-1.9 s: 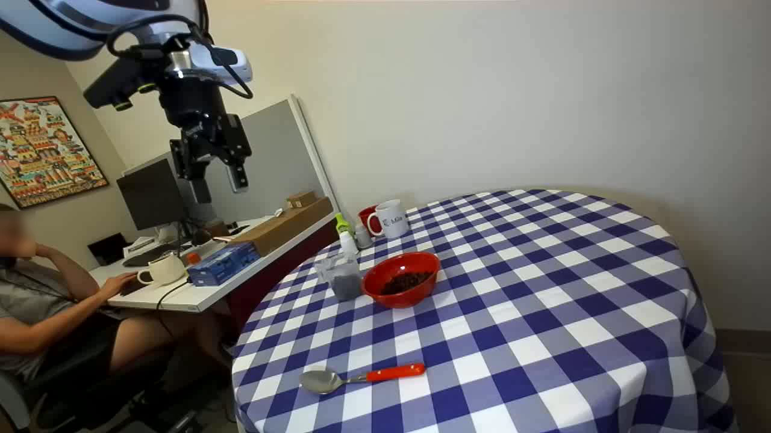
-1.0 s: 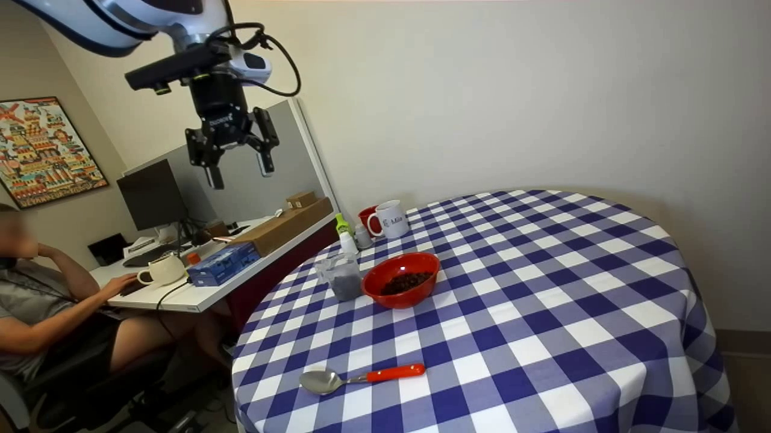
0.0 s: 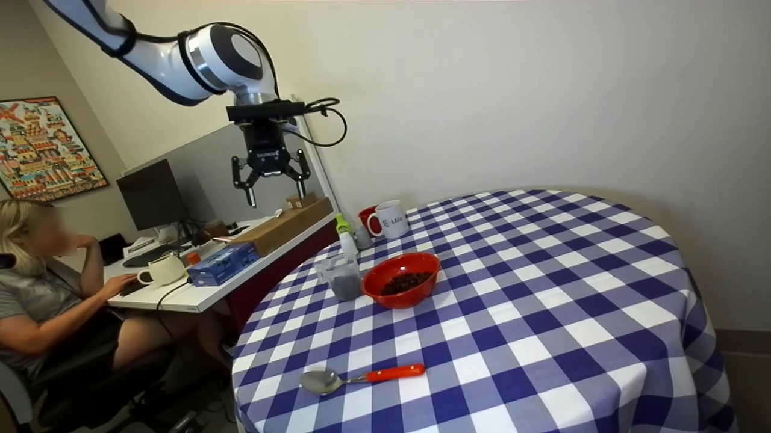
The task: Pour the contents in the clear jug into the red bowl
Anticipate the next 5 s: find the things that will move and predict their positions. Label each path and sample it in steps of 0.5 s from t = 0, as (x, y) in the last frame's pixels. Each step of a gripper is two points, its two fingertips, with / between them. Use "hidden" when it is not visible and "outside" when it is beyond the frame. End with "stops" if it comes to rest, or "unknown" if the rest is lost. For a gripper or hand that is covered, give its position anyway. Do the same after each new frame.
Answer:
clear plastic jug: (341, 277) (341, 277) (341, 277) (341, 277) (341, 277) (341, 277) (340, 278) (331, 262) (345, 223) stops
gripper: (302, 199)/(258, 207) (312, 199)/(271, 210) (318, 210)/(284, 224) (325, 229)/(292, 245) (329, 248)/(299, 267) (330, 261)/(310, 276) (326, 267)/(318, 274) (317, 251)/(308, 255) (334, 211)/(325, 213) (329, 203)/(319, 203) (339, 198)/(329, 197)

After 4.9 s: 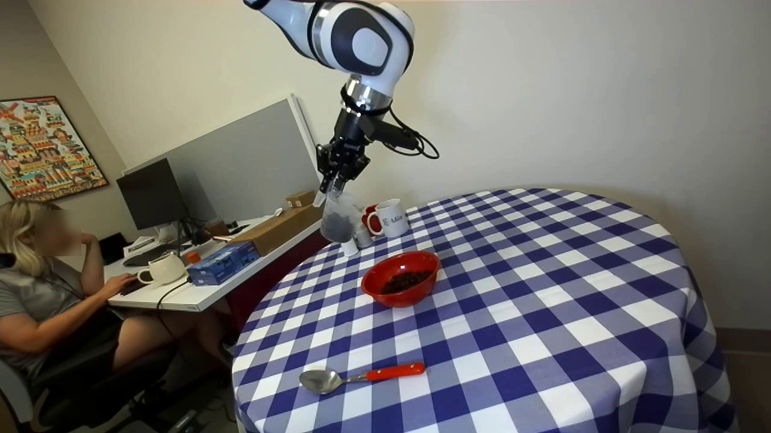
clear plastic jug: (339, 218) (346, 219) (353, 225) (356, 224) (360, 223) (367, 223) (367, 223) (365, 218) (360, 209) (358, 205) (353, 204)
gripper: (334, 199)/(325, 198) (345, 198)/(336, 197) (347, 201)/(340, 200) (355, 206)/(348, 206) (360, 200)/(353, 200) (368, 201)/(361, 201) (367, 202)/(360, 202) (371, 196)/(363, 196) (366, 187)/(358, 186) (365, 182)/(358, 180) (361, 181)/(354, 179)

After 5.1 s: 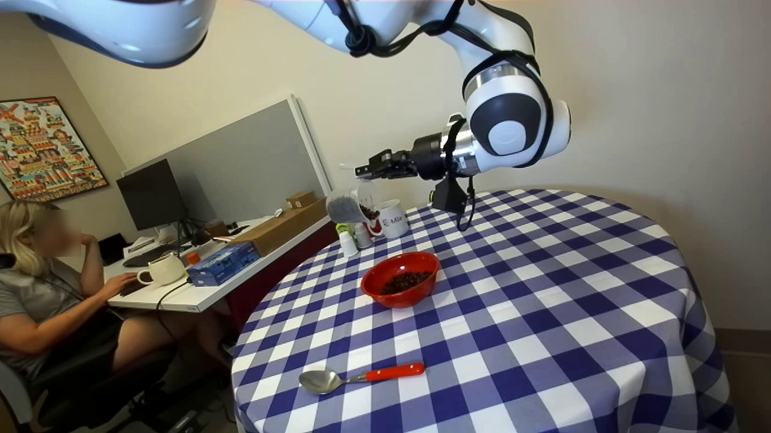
clear plastic jug: (352, 204) (354, 215) (353, 223) (353, 218) (353, 213) (352, 208) (352, 203) (353, 202) (356, 206) (364, 218) (376, 228)
gripper: (360, 181)/(353, 179) (362, 189)/(355, 187) (363, 199)/(357, 196) (362, 197)/(356, 194) (363, 189)/(358, 186) (364, 185)/(359, 182) (364, 180)/(359, 176) (366, 177)/(361, 173) (367, 181)/(362, 177) (369, 191)/(364, 188) (383, 209)/(376, 208)

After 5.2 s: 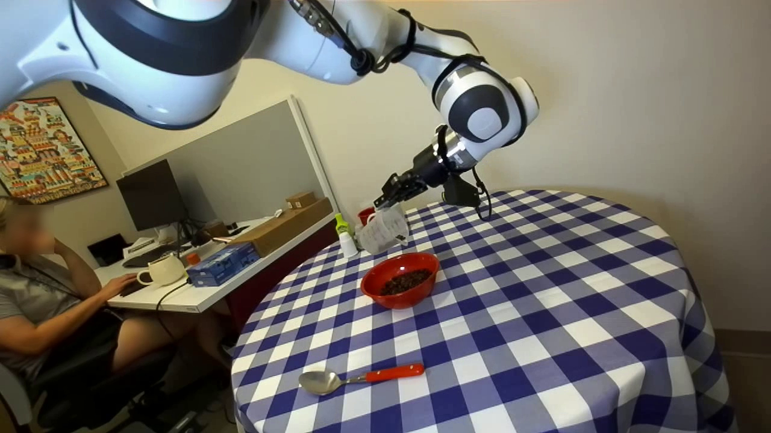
clear plastic jug: (381, 231) (364, 231) (367, 230) (365, 232) (354, 233) (345, 253) (342, 263) (341, 276) stops
gripper: (381, 211)/(374, 210) (358, 211)/(352, 212) (353, 216)/(349, 220) (347, 224)/(346, 229) (335, 225)/(335, 230) (324, 246)/(324, 251) (320, 257)/(320, 262) (319, 269)/(318, 275) (317, 253)/(311, 268) (325, 202)/(311, 218) (361, 154)/(344, 175)

